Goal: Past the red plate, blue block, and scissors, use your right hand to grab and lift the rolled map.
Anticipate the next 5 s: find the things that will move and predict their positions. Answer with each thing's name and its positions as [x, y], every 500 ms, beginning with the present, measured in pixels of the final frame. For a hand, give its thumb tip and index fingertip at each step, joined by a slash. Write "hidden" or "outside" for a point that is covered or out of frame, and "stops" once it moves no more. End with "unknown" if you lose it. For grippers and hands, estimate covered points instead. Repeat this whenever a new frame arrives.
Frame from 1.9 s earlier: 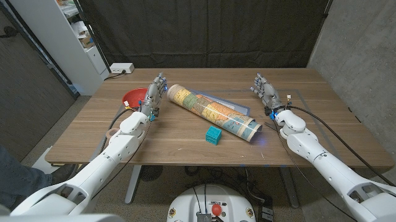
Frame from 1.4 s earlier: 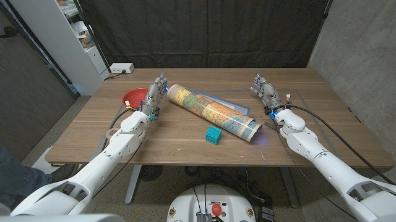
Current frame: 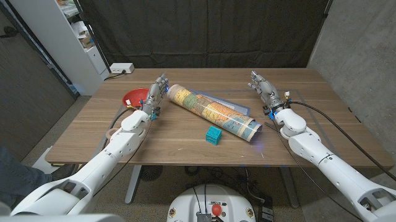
right robot hand: [248, 84]/[253, 72] [247, 83]/[251, 72] [245, 83]/[247, 72] [245, 81]/[247, 71] [243, 80]/[245, 69] [239, 76]/[242, 68] [235, 75]/[239, 67] [231, 77]/[236, 68] [227, 80]/[233, 69] [223, 82]/[230, 69] [218, 85]/[226, 68]

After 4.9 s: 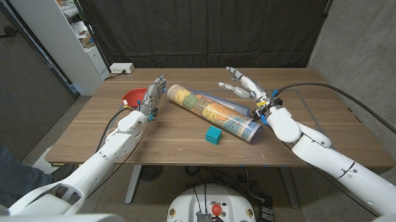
right robot hand: [219, 84]/[226, 68] [215, 88]/[223, 70] [211, 91]/[220, 73] [207, 95]/[216, 75] [203, 99]/[212, 78] [200, 102]/[208, 81] [198, 104]/[205, 83] [198, 107]/[203, 85] [198, 109]/[202, 87] [199, 111]/[201, 89] [199, 112]/[200, 91]

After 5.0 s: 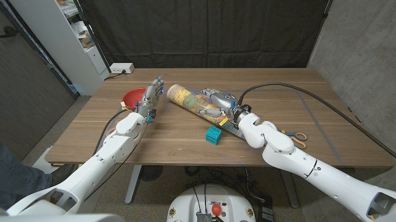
right robot hand: [199, 112]/[200, 91] [199, 113]/[200, 93] [200, 114]/[201, 93] [200, 114]/[202, 94] [200, 114]/[202, 95] [200, 115]/[202, 96] [201, 116]/[203, 97] [203, 117]/[203, 98] [205, 118]/[204, 99] stops

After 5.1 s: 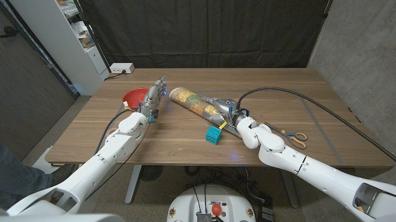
rolled map: [214, 113] [215, 113] [217, 111] [217, 109] [217, 106] [218, 103] [219, 101] [220, 98] [221, 96] [222, 93] [222, 91]
right robot hand: [207, 118]/[204, 100] [209, 117]/[205, 100] [210, 115]/[205, 99] [210, 113]/[206, 97] [210, 110]/[206, 94] [209, 106]/[207, 90] [211, 102]/[208, 86] [212, 99]/[209, 83] [214, 96]/[211, 79] [216, 93]/[214, 75] [217, 90]/[215, 73]

